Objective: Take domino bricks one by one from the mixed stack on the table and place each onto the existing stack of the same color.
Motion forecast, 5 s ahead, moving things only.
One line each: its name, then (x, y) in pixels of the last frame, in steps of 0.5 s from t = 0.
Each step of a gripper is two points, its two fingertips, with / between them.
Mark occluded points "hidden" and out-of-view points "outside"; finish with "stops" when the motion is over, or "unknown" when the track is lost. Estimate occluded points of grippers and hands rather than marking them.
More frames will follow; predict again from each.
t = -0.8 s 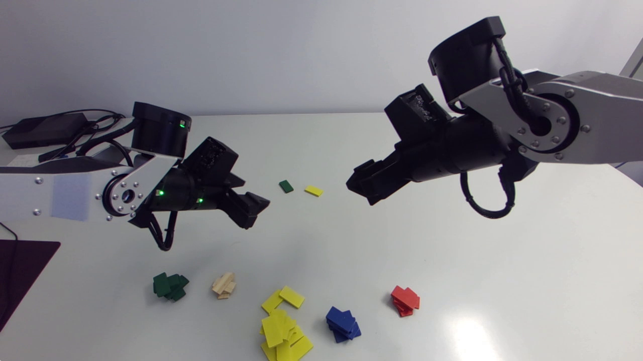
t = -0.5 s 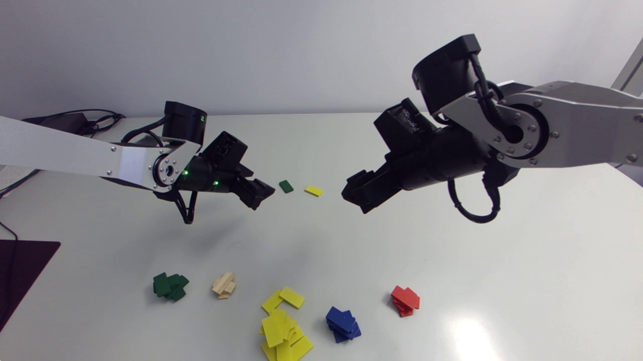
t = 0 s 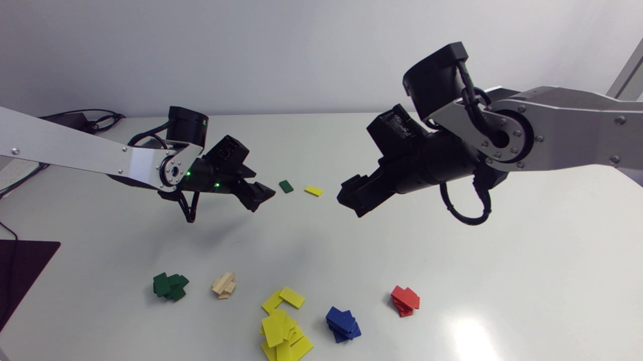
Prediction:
green domino brick: (286, 187) (286, 187) (286, 187) (286, 187) (286, 187) (286, 187) (275, 184) (240, 201) (196, 234) (167, 257) (156, 273)
robot's left gripper: (256, 177)/(276, 198) (272, 183)/(287, 204) (277, 182)/(291, 202) (278, 184)/(291, 204) (280, 182)/(292, 200) (284, 184)/(290, 194) (277, 183)/(284, 194) (235, 204)/(244, 219) (189, 234)/(200, 248) (160, 255)/(172, 269) (151, 267)/(162, 283)
robot's right gripper: (336, 204)/(371, 183) (340, 212)/(374, 190) (338, 212)/(372, 190) (338, 212)/(372, 190) (338, 212)/(371, 190) (337, 212)/(371, 190) (338, 215)/(371, 193) (338, 213)/(371, 191) (336, 217)/(370, 192) stops

